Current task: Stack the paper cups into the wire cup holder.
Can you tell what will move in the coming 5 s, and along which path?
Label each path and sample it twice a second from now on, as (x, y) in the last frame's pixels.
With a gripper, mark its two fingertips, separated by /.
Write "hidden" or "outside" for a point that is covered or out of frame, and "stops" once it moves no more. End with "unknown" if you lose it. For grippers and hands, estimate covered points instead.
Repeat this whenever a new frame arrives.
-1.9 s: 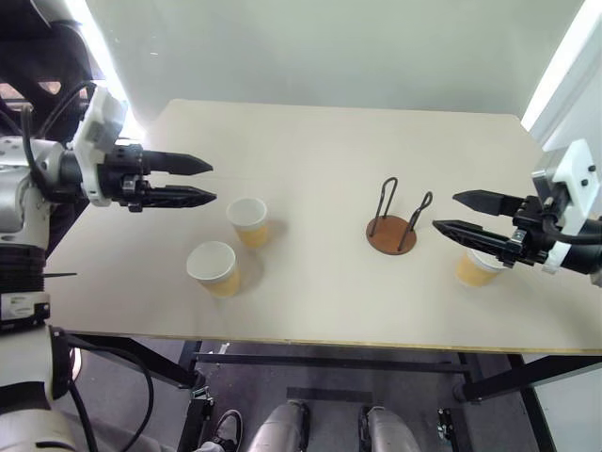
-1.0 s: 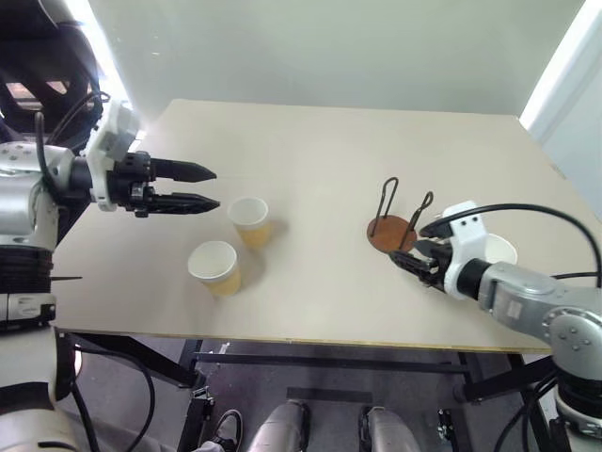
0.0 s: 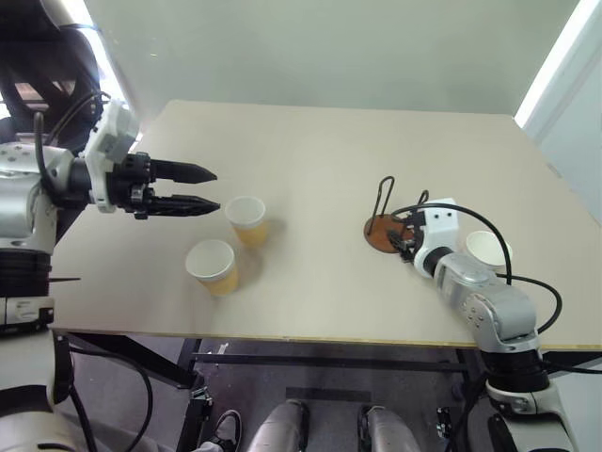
wire cup holder with wooden base: (391, 221) (389, 220) (349, 253) (343, 266) (341, 270) (340, 272) stops
yellow paper cup: (481, 256) (482, 257) (482, 257) (480, 257) (480, 257) (480, 257) (480, 257) (483, 259) (482, 260) (482, 260) (467, 250)
left gripper: (218, 178)/(221, 206) (214, 178)/(219, 207) (216, 176)/(220, 206) (216, 176)/(221, 205) (217, 175)/(221, 204) (216, 175)/(220, 203) (215, 174)/(219, 203) (216, 163)/(221, 191) (229, 155)/(232, 185) (229, 166)/(231, 196) (221, 169)/(223, 200)
right gripper: (402, 218)/(388, 233) (393, 224)/(387, 235) (357, 250)/(351, 257) (350, 263)/(345, 268) (348, 268)/(343, 273) (350, 266)/(340, 281) (354, 263)/(335, 292) (409, 269)/(391, 307) (499, 234)/(482, 278) (485, 254)/(480, 294) (467, 254)/(455, 276)

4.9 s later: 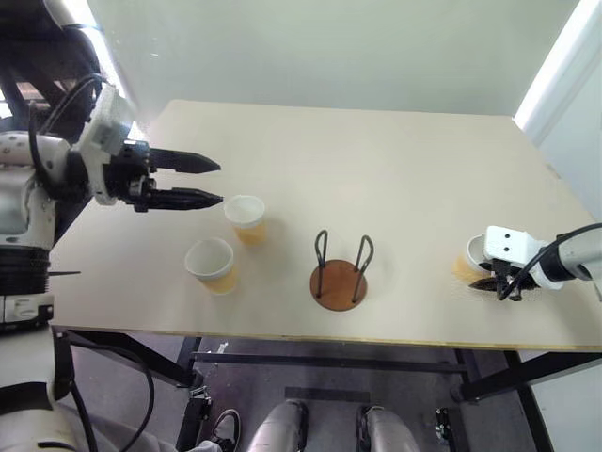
yellow paper cup: (482, 260) (406, 208) (355, 194) (346, 222) (345, 230) (339, 239) (336, 256) (331, 264) stops
yellow paper cup: (213, 266) (207, 267) (204, 268) stops
yellow paper cup: (246, 220) (243, 221) (240, 221) stops
left gripper: (221, 168)/(224, 199) (220, 175)/(222, 206) (220, 188)/(220, 219) (218, 200)/(218, 230) (217, 199)/(217, 230) (217, 199)/(217, 231) (212, 193)/(213, 226) (175, 205)/(177, 235) (173, 233)/(172, 262) (196, 257)/(189, 286) (203, 268)/(200, 293)
right gripper: (479, 265)/(468, 285) (418, 213)/(402, 236) (372, 199)/(356, 222) (358, 228)/(347, 247) (355, 236)/(346, 253) (346, 242)/(342, 258) (351, 229)/(356, 254) (449, 128)/(447, 173) (504, 72)/(504, 130) (490, 84)/(491, 144) (479, 97)/(477, 157)

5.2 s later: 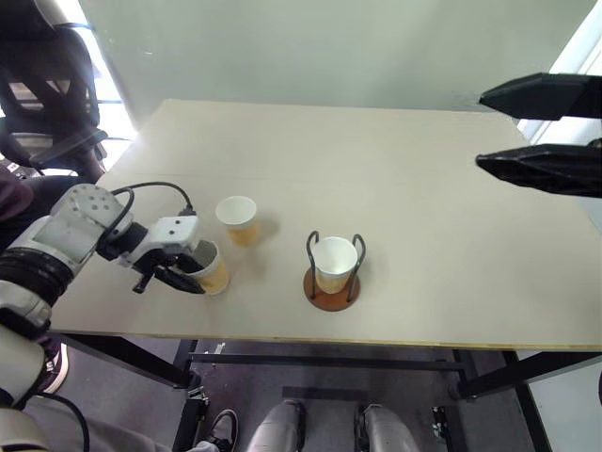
wire cup holder with wooden base: (333, 277) (334, 277) (341, 279) (353, 282) (362, 283) stops
yellow paper cup: (334, 265) (335, 265) (342, 267) (355, 271) (363, 271) stops
yellow paper cup: (201, 267) (237, 243) (306, 207) (334, 205) (356, 200) (373, 217) (370, 235) (366, 254) (365, 261) stops
yellow paper cup: (238, 221) (241, 221) (245, 221) (251, 221) (256, 222) stops
left gripper: (204, 269)/(205, 292) (231, 245)/(240, 261) (295, 205)/(304, 228) (324, 202)/(331, 227) (346, 197)/(353, 222) (364, 213)/(365, 239) (366, 229)/(358, 251) (369, 244)/(351, 263) (350, 235)/(330, 257) (299, 204)/(290, 227) (263, 192)/(259, 216)
right gripper: (478, 101)/(475, 160) (482, 115)/(477, 174) (505, 115)/(492, 180) (518, 126)/(495, 195) (509, 141)/(482, 209) (499, 152)/(470, 217) (503, 153)/(471, 218) (506, 154)/(472, 218) (504, 157)/(471, 220) (491, 165)/(464, 225) (484, 166)/(462, 225)

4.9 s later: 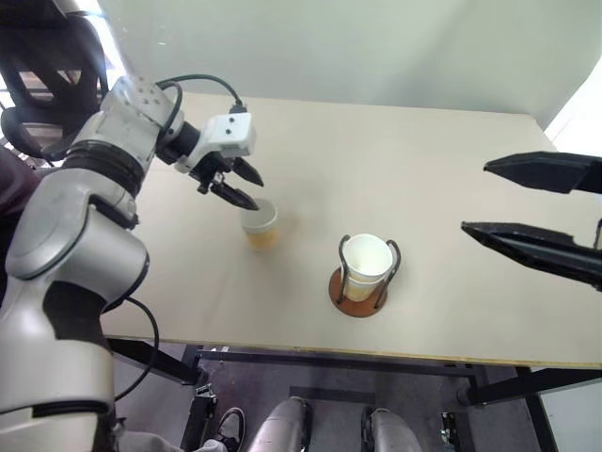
yellow paper cup: (366, 263) (365, 262) (363, 261) (364, 263) (364, 265) (365, 266) (365, 266) (365, 266) (361, 266) (357, 265) (354, 262)
yellow paper cup: (260, 224) (261, 224) (260, 226) (299, 229) (338, 232) (368, 238) (368, 249) (368, 258) (364, 259) (359, 257) (355, 253)
left gripper: (263, 186)/(260, 210) (261, 218)/(254, 240) (262, 230)/(260, 244) (295, 229)/(294, 246) (329, 228)/(329, 248) (357, 231)/(355, 252) (366, 237)/(349, 259) (378, 238)/(348, 261) (293, 205)/(279, 230) (235, 195)/(233, 220) (223, 208)/(225, 232)
right gripper: (483, 168)/(461, 226) (488, 162)/(465, 220) (484, 166)/(461, 223) (492, 167)/(466, 226) (501, 169)/(470, 228) (504, 174)/(470, 233) (510, 172)/(476, 231) (513, 172)/(478, 233) (501, 185)/(475, 230) (489, 197)/(471, 229) (482, 202)/(466, 232)

